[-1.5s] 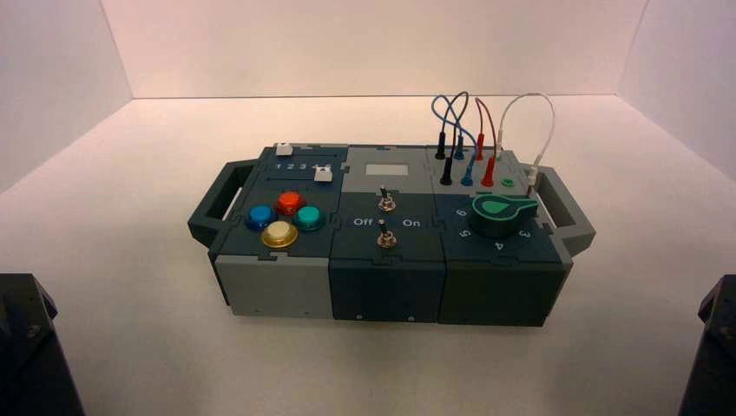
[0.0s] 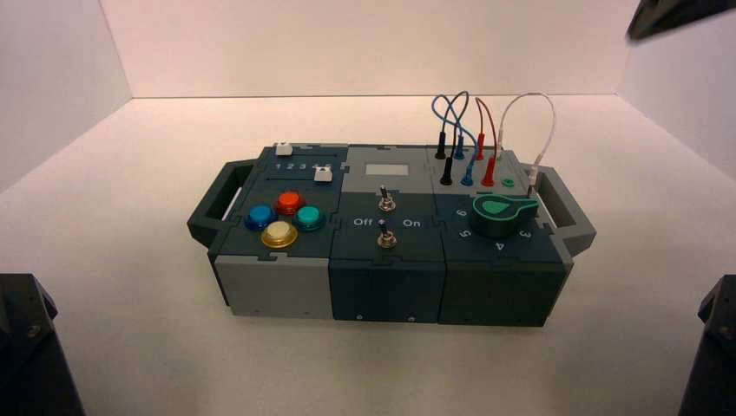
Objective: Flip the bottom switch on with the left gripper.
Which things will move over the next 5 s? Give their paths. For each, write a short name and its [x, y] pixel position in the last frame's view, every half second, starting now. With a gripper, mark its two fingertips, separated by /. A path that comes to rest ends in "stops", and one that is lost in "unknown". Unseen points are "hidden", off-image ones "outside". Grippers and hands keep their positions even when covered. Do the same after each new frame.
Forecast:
robot's left gripper: outside outside [195, 11]/[195, 11] [207, 74]/[208, 74] [229, 127]/[229, 127] [263, 167]/[263, 167] [278, 179]/[278, 179] [325, 201]/[325, 201] [349, 212]/[350, 212] [360, 234]/[360, 234] [360, 238]/[361, 238]
robot's right gripper: [652, 32]/[654, 33] [598, 124]/[599, 124] [579, 171]/[581, 171] [560, 185]/[561, 185] [540, 199]/[541, 199] [526, 198]/[526, 198] stops

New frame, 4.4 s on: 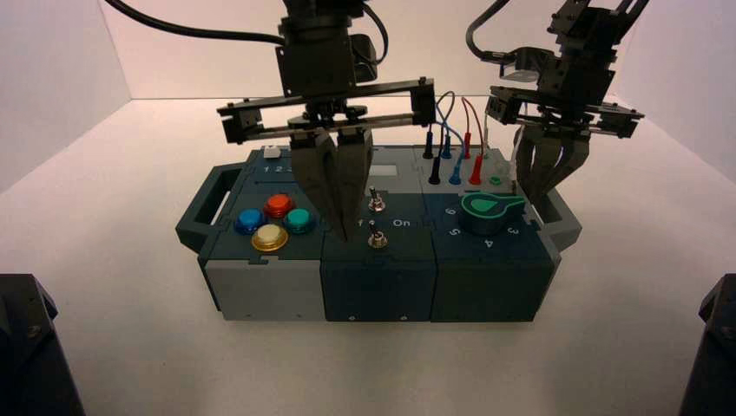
robot's left gripper: [358, 231]/[359, 231] [361, 237]/[361, 237] [372, 230]/[372, 230] [377, 227]/[377, 227] [364, 239]/[365, 239] [372, 235]/[372, 235] [371, 235]/[371, 235] [357, 236]/[358, 236] [360, 224]/[360, 224] [366, 225]/[366, 225] [376, 222]/[376, 222]

